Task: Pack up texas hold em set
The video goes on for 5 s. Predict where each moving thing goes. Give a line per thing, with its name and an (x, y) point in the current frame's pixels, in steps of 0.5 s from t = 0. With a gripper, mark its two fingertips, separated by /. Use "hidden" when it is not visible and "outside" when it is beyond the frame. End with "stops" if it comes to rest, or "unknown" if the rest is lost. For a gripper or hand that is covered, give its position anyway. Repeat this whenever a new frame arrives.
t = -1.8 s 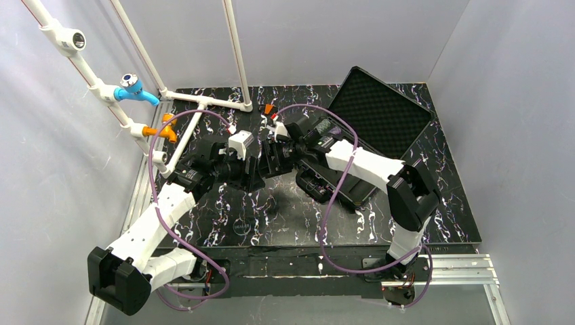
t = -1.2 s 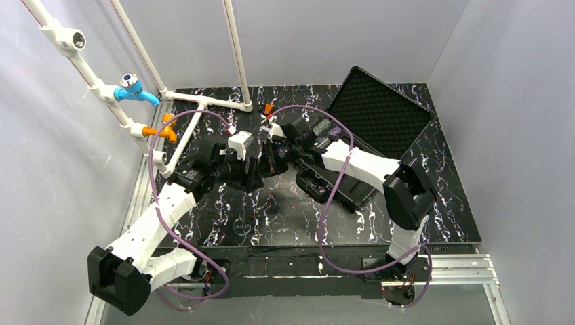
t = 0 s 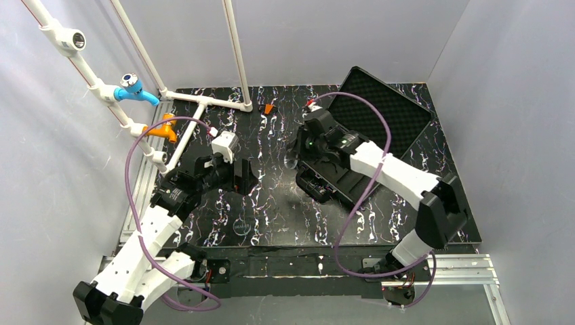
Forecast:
clear round disc: (290, 160) (342, 151) (349, 146) (354, 142) (353, 143) (351, 145) stops
robot's right gripper: (291, 156)/(293, 156) (346, 147)/(349, 148) (359, 143)/(361, 144) (358, 139)/(360, 140) (359, 141)/(361, 142) (352, 143)/(354, 145) (351, 144)/(353, 145) (350, 143)/(352, 145) (348, 144)/(357, 152) (351, 144)/(366, 155) (355, 146)/(362, 150)

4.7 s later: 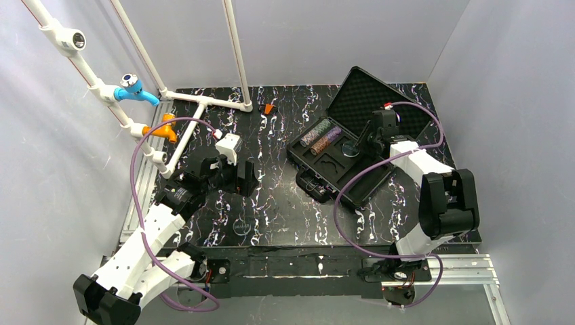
robot's left gripper: (236, 171)/(259, 182) (236, 171)/(259, 182) (236, 171)/(259, 182) (226, 185)/(250, 193) (223, 203)/(248, 203) (227, 215)/(251, 214) (232, 223)/(256, 222) (229, 232)/(253, 231) (234, 230)/(253, 230) (233, 230)/(255, 229) (238, 229)/(252, 229)
robot's right gripper: (355, 145)/(362, 149) (354, 145)/(362, 149) (349, 144)/(357, 148) (345, 143)/(356, 147) (345, 135)/(362, 141) (346, 134)/(368, 140) (348, 137)/(370, 143) (347, 140)/(370, 146) stops

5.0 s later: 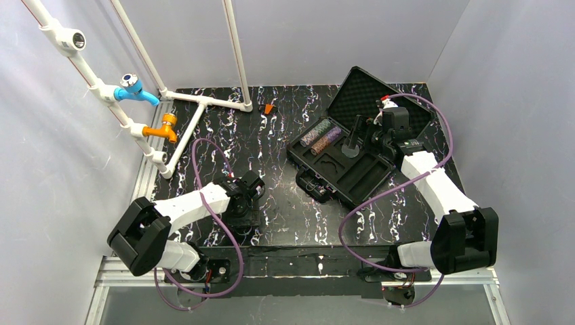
robot's left gripper: (237, 229)/(254, 229) (239, 229)/(253, 229) (244, 218)/(257, 220) (257, 193)/(270, 198) (263, 187)/(274, 195) (265, 186)/(275, 195) (264, 186)/(275, 194) (264, 186)/(275, 194) (264, 186)/(275, 195) (264, 186)/(274, 195) (258, 181)/(277, 196)
robot's right gripper: (346, 142)/(368, 147) (345, 142)/(367, 147) (336, 140)/(356, 145) (320, 137)/(337, 143) (296, 151)/(311, 155) (275, 166)/(290, 167) (267, 178)/(281, 177) (265, 184)/(275, 183) (263, 186)/(270, 186) stops

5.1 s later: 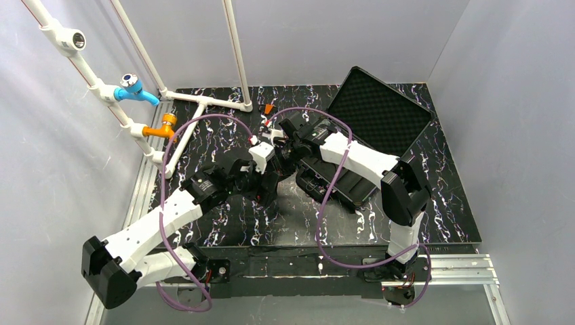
clear round disc: hidden (291, 168) (321, 158) (337, 158) (334, 158) (331, 160) (329, 163) stops
robot's right gripper: (263, 187)/(265, 186) (283, 164)/(285, 164) (324, 156)/(327, 157) (341, 157)/(343, 159) (334, 153)/(337, 155) (329, 154)/(331, 156) (328, 159)/(330, 161) (329, 159)/(331, 161) (324, 160)/(336, 170) (329, 164)/(341, 171) (333, 167)/(340, 171)

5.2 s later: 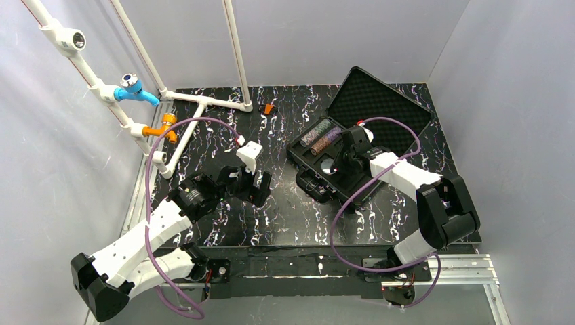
robot's left gripper: (248, 177)/(270, 192) (249, 177)/(270, 192) (248, 176)/(270, 191) (234, 172)/(259, 184) (215, 168)/(243, 177) (201, 170)/(231, 176) (204, 171)/(233, 178) (210, 173)/(237, 183) (214, 174)/(241, 185) stops
robot's right gripper: (332, 167)/(338, 170) (329, 164)/(340, 169) (332, 145)/(350, 149) (341, 124)/(366, 129) (352, 128)/(378, 132) (362, 135)/(389, 141) (366, 134)/(395, 139) (382, 102)/(411, 106) (403, 104)/(431, 108) (407, 107)/(434, 110) (412, 105)/(427, 106)

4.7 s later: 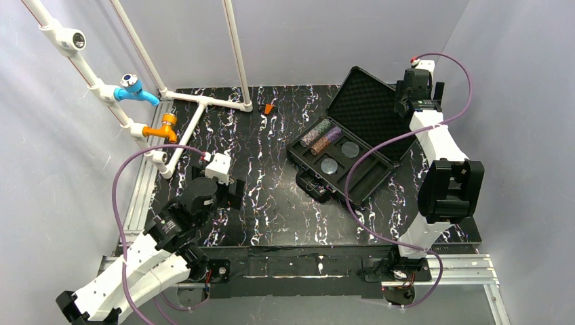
clear round disc: (350, 149) (350, 149) (350, 149) (350, 149) (350, 149) (350, 149) (350, 149) (350, 149) (350, 149) (343, 149) (329, 148)
clear round disc: (329, 166) (329, 166) (329, 166) (329, 166) (329, 166) (329, 166) (329, 166) (329, 166) (329, 166) (322, 165) (308, 164)
black poker case: (359, 140) (359, 140) (359, 140) (359, 140) (359, 140) (359, 140) (359, 140) (359, 140) (359, 140) (351, 139) (336, 137)
robot's right gripper: (408, 106)/(433, 109) (412, 104)/(425, 105) (405, 105)/(411, 106) (391, 113)/(412, 116) (419, 118)/(442, 134) (438, 128)/(448, 146) (455, 142)/(458, 157) (431, 146)/(435, 158) (414, 135)/(418, 142) (400, 128)/(405, 132) (383, 130)/(390, 132)

